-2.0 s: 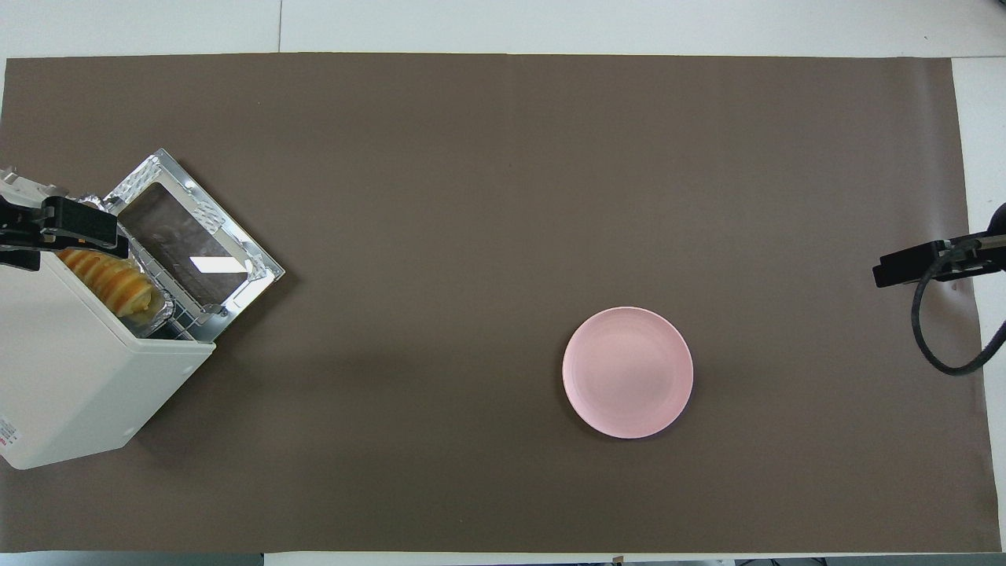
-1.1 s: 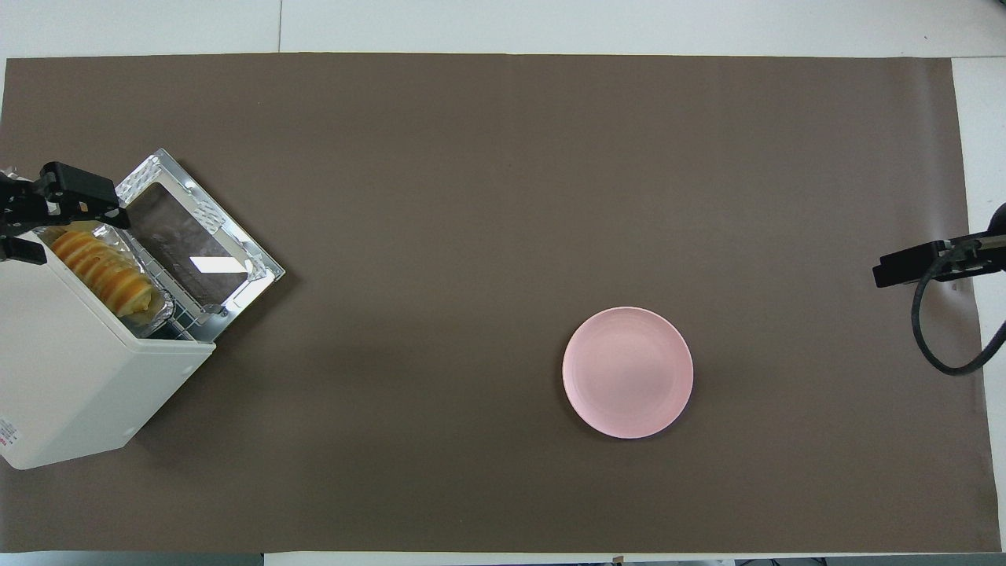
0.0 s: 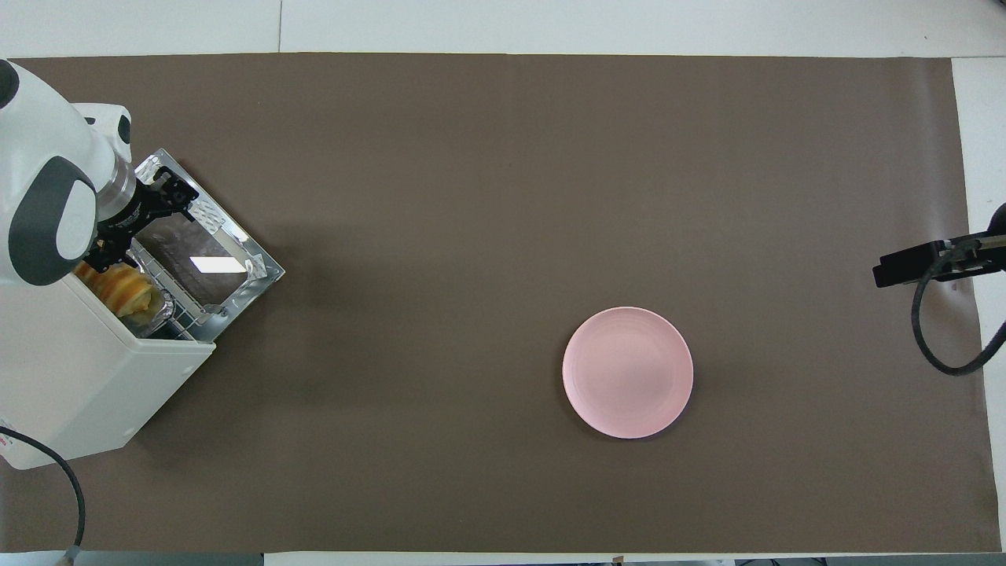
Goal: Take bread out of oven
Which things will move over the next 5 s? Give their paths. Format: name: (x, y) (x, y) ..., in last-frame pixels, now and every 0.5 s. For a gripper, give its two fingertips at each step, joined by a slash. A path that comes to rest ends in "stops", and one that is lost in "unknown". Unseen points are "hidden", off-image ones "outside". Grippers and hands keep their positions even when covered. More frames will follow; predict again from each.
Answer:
aluminium foil tray: (105, 275) (106, 275) (137, 255) (219, 229) (332, 237) (431, 268) (443, 272) stops
golden ridged bread loaf: (105, 272) (106, 272) (140, 247) (168, 223) hidden (450, 264) stops
robot's left gripper: (183, 219)/(132, 261) (189, 236)/(147, 272) (174, 260)/(173, 261) (294, 205)/(294, 206) (420, 257)/(419, 257) (480, 299)/(479, 299) (455, 252)/(408, 262) (188, 223)/(112, 246) (114, 260)/(33, 285) (131, 248)/(57, 275) (132, 249)/(58, 276)
robot's right gripper: (966, 264)/(882, 275) (966, 264)/(882, 275) (966, 264)/(882, 275) (966, 264)/(883, 275) (964, 268)/(881, 279) (965, 268)/(882, 279) (964, 268)/(881, 279) (912, 273)/(828, 280) (723, 284)/(645, 279) (585, 290)/(521, 277) (531, 289)/(476, 273)

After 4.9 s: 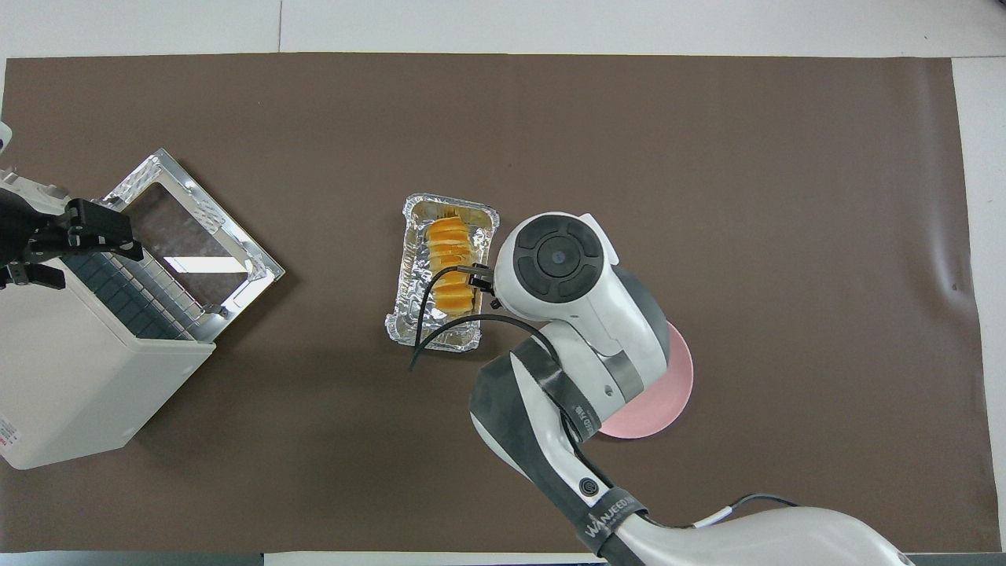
aluminium foil tray: (443, 272) (443, 272) (446, 272) (451, 271) (505, 233) (603, 209) (646, 207) stops
golden ridged bread loaf: (450, 264) (450, 264) (452, 264) (458, 264) (514, 225) (607, 203) (645, 201) stops
robot's right gripper: (535, 293)/(478, 277) (529, 275)/(477, 258) (508, 267)/(488, 261) (494, 262)/(493, 262) (543, 224)/(542, 223) (647, 189)/(646, 189) (689, 189)/(688, 189) (696, 195)/(676, 196) (713, 189)/(657, 194) (689, 196)/(633, 195) (679, 204)/(627, 199)

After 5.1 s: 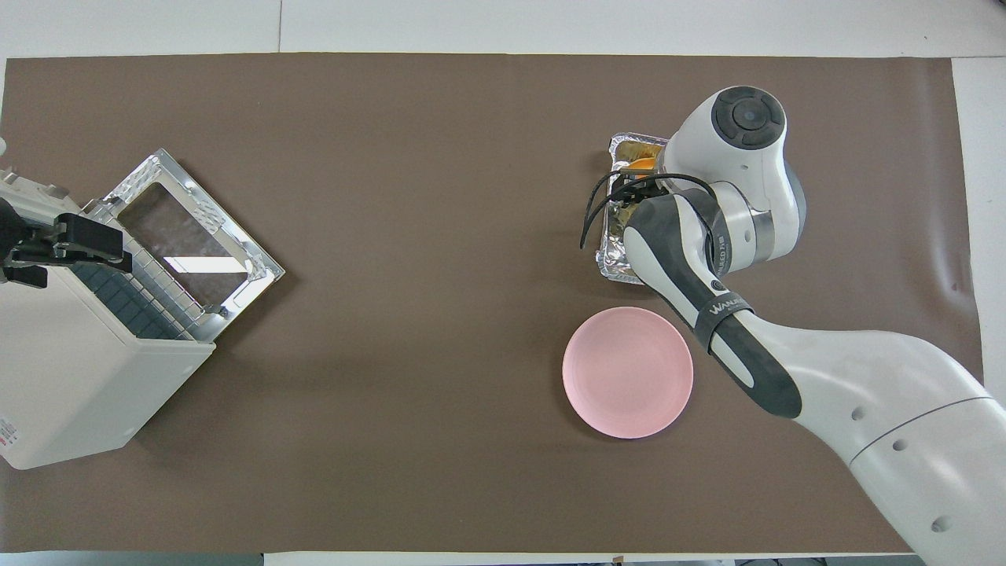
golden ridged bread loaf: (651, 204) (652, 203) (654, 198) (657, 193) (647, 241) (623, 360) (624, 372) stops
robot's right gripper: (677, 204)/(628, 200) (657, 200)/(646, 199) (661, 193)/(651, 192) (669, 211)/(657, 210) (641, 315)/(629, 315) (629, 367)/(619, 366) (630, 368)/(617, 367) (651, 361)/(600, 357) (746, 284)/(676, 285) (898, 261)/(816, 276) (959, 271)/(873, 282)

